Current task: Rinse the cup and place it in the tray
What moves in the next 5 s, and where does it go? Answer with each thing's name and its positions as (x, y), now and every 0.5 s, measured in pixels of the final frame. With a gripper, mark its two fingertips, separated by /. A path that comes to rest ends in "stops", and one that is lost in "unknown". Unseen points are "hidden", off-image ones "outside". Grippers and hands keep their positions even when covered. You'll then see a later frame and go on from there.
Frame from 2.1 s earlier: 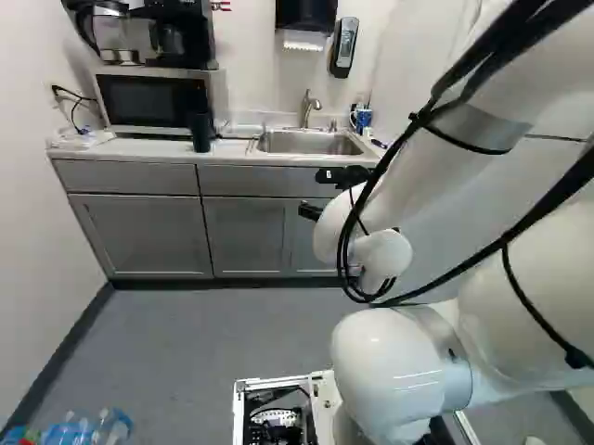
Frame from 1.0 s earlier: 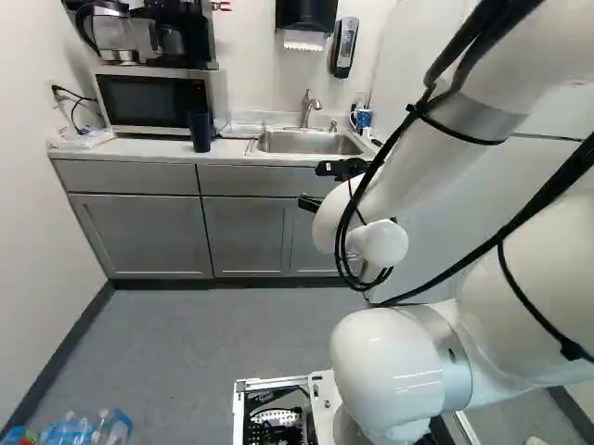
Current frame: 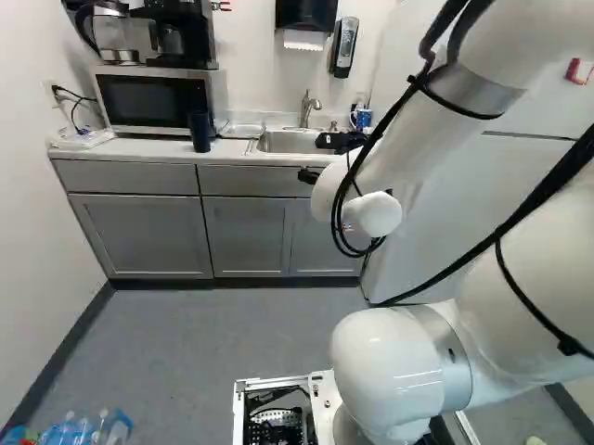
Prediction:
black two-finger gripper: (300, 173)/(346, 174) (299, 161)/(345, 163) (298, 149)/(344, 151) (297, 139)/(343, 140) (296, 130)/(341, 132) (294, 122)/(339, 124) (292, 114)/(337, 116) (291, 106)/(335, 108) (290, 96)/(333, 98) (289, 86)/(332, 88) (288, 79)/(331, 81)

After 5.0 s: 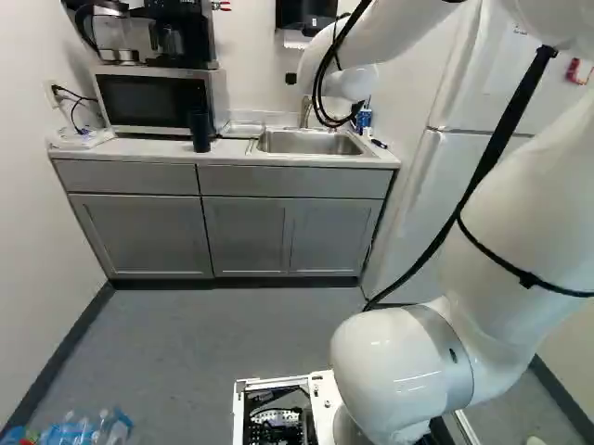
dark blue cup: (200, 132) (200, 132) (199, 133) (198, 134) (201, 138) (204, 141) (207, 144) (212, 145) (205, 150) (200, 151) (200, 151)
metal faucet handle: (306, 96) (306, 96) (307, 96) (310, 97) (323, 98) (336, 99) (349, 100) (362, 101) stops

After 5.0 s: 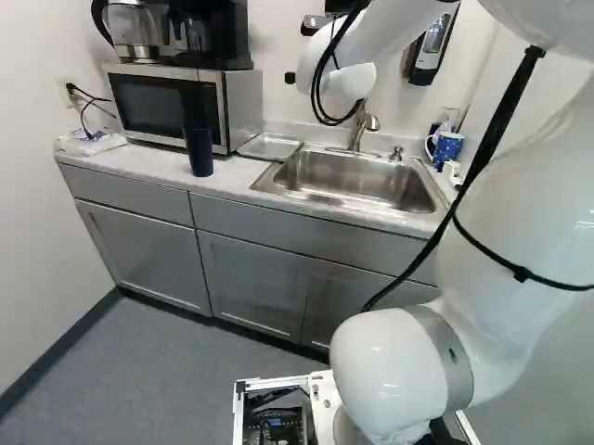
black two-finger gripper: (288, 79)/(331, 81) (290, 82)/(333, 84) (295, 86)/(338, 90) (303, 90)/(345, 95) (312, 95)/(354, 99) (317, 97)/(359, 101) (322, 99)/(364, 103) (324, 97)/(366, 102) (324, 93)/(366, 98) (324, 90)/(366, 94) (325, 88)/(367, 93)

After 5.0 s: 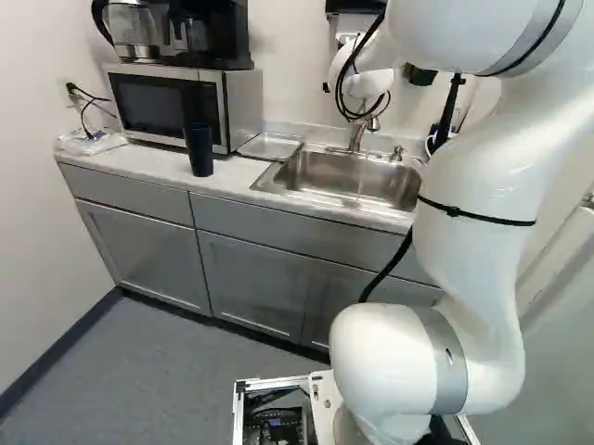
black two-finger gripper: (325, 88)/(367, 93) (334, 89)/(376, 93) (342, 96)/(385, 100) (346, 115)/(393, 121) (352, 142)/(400, 148) (352, 154)/(401, 160) (349, 155)/(399, 161) (334, 154)/(385, 161) (319, 153)/(370, 160) (303, 153)/(354, 159) (287, 154)/(339, 158)

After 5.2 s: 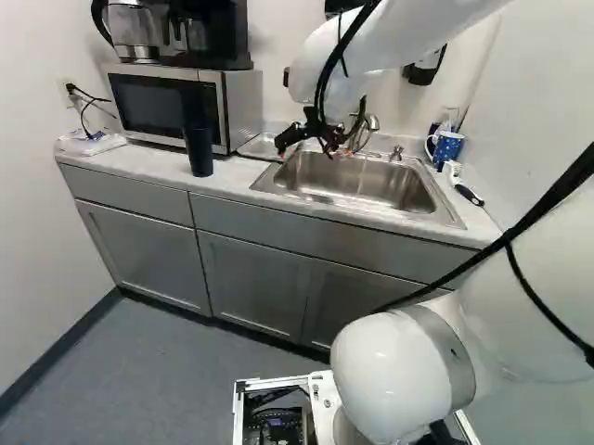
black two-finger gripper: (281, 154)/(333, 158) (265, 155)/(316, 157) (248, 155)/(299, 157) (231, 157)/(282, 158) (213, 160)/(264, 161) (200, 164)/(251, 165) (189, 165)/(239, 167) (179, 162)/(229, 165) (174, 158)/(224, 162) (171, 156)/(221, 160) (169, 153)/(220, 158)

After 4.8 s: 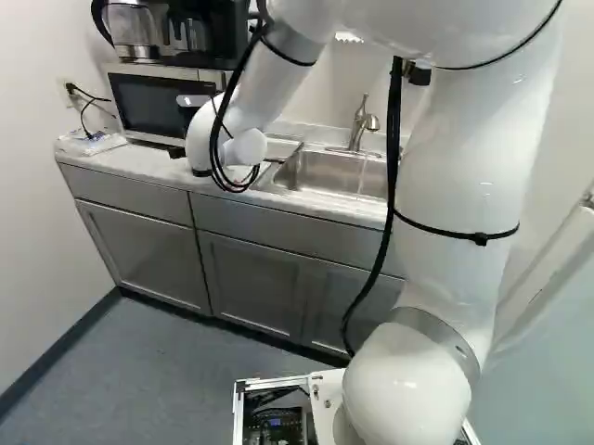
dark blue cup: (200, 151) (200, 151) (199, 151) (198, 150) (198, 146) (208, 138) (225, 133) (243, 134) (259, 135) (275, 136) (291, 136)
black two-finger gripper: (170, 154)/(220, 159) (169, 152)/(219, 157) (174, 150)/(217, 154) (183, 147)/(213, 152) (183, 144)/(213, 148) (193, 135)/(223, 140) (210, 131)/(240, 135) (228, 131)/(258, 136) (244, 132)/(274, 136) (260, 132)/(290, 137) (276, 132)/(306, 137)

